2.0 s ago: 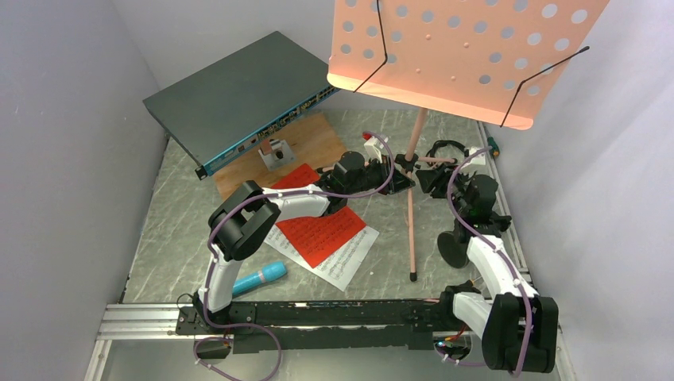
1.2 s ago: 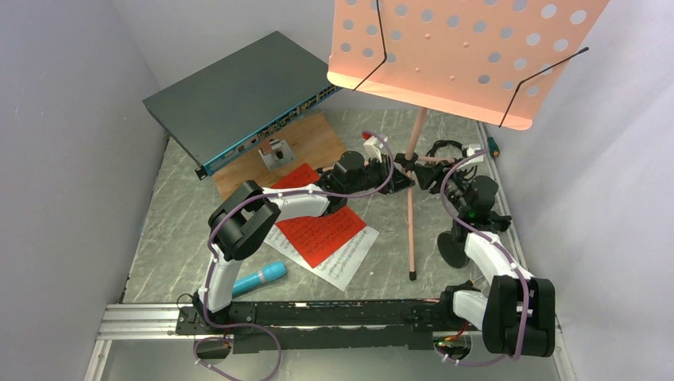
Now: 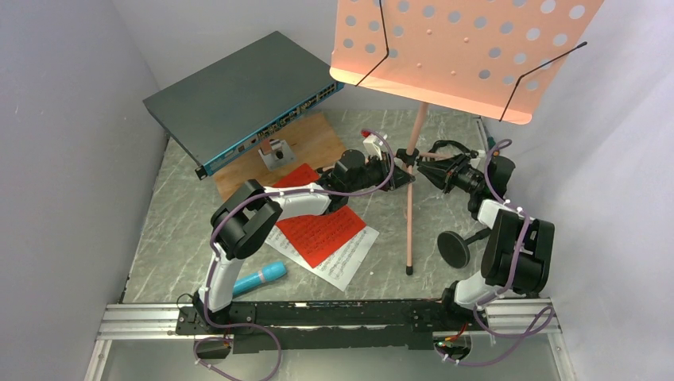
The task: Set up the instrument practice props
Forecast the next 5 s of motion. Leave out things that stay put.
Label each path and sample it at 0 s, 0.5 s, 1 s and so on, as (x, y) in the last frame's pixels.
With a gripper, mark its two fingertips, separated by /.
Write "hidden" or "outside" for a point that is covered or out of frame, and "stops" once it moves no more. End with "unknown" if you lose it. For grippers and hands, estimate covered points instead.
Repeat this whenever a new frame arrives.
robot's right gripper: (420, 163)/(419, 167) (429, 157)/(434, 168) (427, 159)/(431, 168) (419, 154)/(421, 156) (420, 154)/(420, 154) (413, 186)/(414, 190) (424, 160)/(431, 169) (420, 154)/(421, 158) (418, 159)/(418, 159) (416, 163)/(416, 163) (416, 186)/(416, 187)

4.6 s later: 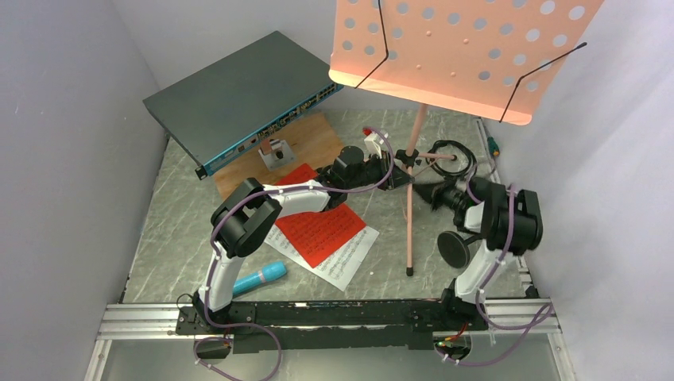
robot's left gripper: (409, 180)/(411, 181) (409, 180)/(411, 181) (409, 180)/(411, 181) (409, 180)/(411, 181) (409, 180)/(411, 181) (410, 179)/(412, 179) (409, 178)/(411, 178) (409, 179)/(411, 180) (390, 200)/(406, 200) (358, 218)/(376, 220) (354, 220)/(372, 222)
robot's right gripper: (410, 183)/(410, 183) (426, 167)/(431, 176) (425, 165)/(445, 168) (419, 169)/(435, 165) (415, 163)/(421, 160) (417, 161)/(422, 161) (418, 158)/(419, 161) (434, 154)/(443, 168) (417, 162)/(434, 169) (399, 169)/(419, 168) (396, 171)/(417, 168)

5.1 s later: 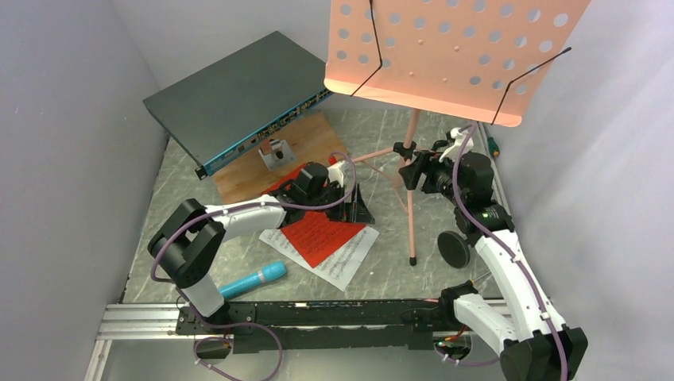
robot's left gripper: (356, 219)/(373, 221) (373, 203)/(387, 204) (371, 205)/(386, 207) (337, 218)/(358, 223) (294, 237)/(318, 234) (289, 235)/(313, 232) (292, 241)/(316, 238) stops
robot's right gripper: (401, 169)/(423, 169) (425, 168)/(437, 173) (418, 167)/(433, 171) (378, 179)/(395, 174) (337, 203)/(355, 195) (326, 213)/(344, 207) (319, 207)/(341, 201) (322, 204)/(345, 198) (311, 203)/(330, 197) (312, 201)/(327, 197) (311, 201)/(324, 198)

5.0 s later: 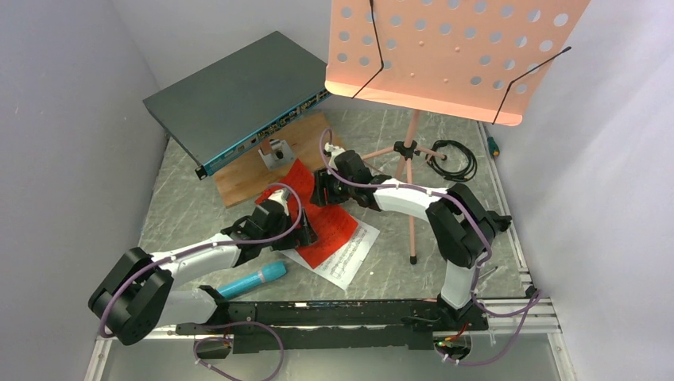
red sheet music page: (307, 215) (306, 222) (312, 209) (318, 227) (324, 245) (326, 255) (325, 259) (321, 258) (310, 248) (306, 217) (318, 167)
robot's left gripper: (293, 242)/(317, 238) (291, 237)/(315, 235) (289, 192)/(309, 209) (307, 199)/(317, 227) (318, 226)/(320, 239) (312, 213)/(318, 240) (313, 215)/(320, 237) (318, 232)/(318, 236) (314, 231)/(314, 231) (296, 207)/(296, 207) (288, 159)/(288, 159)
robot's right gripper: (311, 201)/(324, 198) (320, 206)/(320, 206) (318, 199)/(318, 199) (330, 226)/(330, 226) (334, 237)/(334, 237) (333, 242)/(332, 241) (331, 243)/(331, 243) (329, 241)/(329, 241) (328, 246)/(327, 228) (348, 197)/(362, 179) (363, 166)/(379, 155)

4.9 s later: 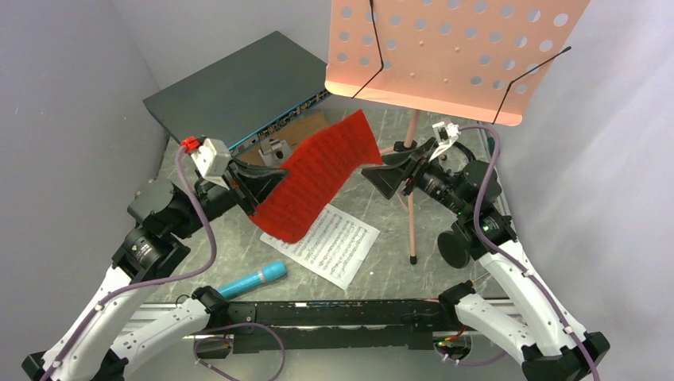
red sheet music page: (316, 176) (325, 141) (330, 134) (331, 129) (371, 109) (398, 91) (356, 133) (326, 165) (314, 182) (322, 184) (331, 180)
robot's left gripper: (289, 169)/(289, 169) (288, 141)/(288, 141) (289, 146)/(289, 146) (285, 148)/(286, 149) (265, 149)/(293, 156) (292, 145)/(319, 156) (284, 147)/(310, 167) (290, 168)/(299, 191) (291, 172)/(291, 172) (304, 165)/(304, 165) (310, 166)/(310, 166)
robot's right gripper: (363, 169)/(381, 157) (355, 163)/(363, 157) (363, 159)/(363, 155) (360, 145)/(360, 145) (409, 92)/(409, 92) (428, 77)/(429, 77) (387, 124)/(387, 124) (370, 169)/(370, 168) (360, 175)/(357, 155) (360, 165)/(357, 139) (366, 153)/(366, 145)

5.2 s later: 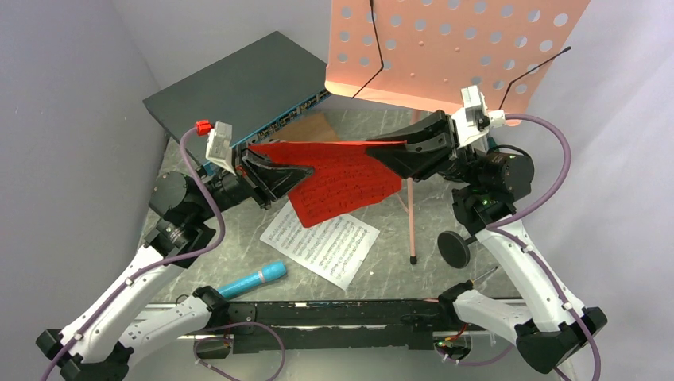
red sheet music page: (334, 177) (357, 110) (439, 59) (463, 51) (455, 48) (445, 46) (435, 44) (430, 42) (426, 40) (414, 38) (398, 38)
robot's left gripper: (313, 167)/(313, 167) (301, 148)/(318, 168) (310, 110)/(336, 116) (343, 86)/(362, 89) (335, 89)/(354, 92) (324, 69)/(345, 74) (364, 58)/(373, 60) (376, 51)/(382, 53) (385, 52)/(386, 53) stops
robot's right gripper: (367, 147)/(367, 139) (390, 91)/(390, 90) (484, 29)/(484, 29) (505, 9)/(506, 9) (498, 2)/(499, 2) (486, 1)/(487, 1) outside outside outside outside outside

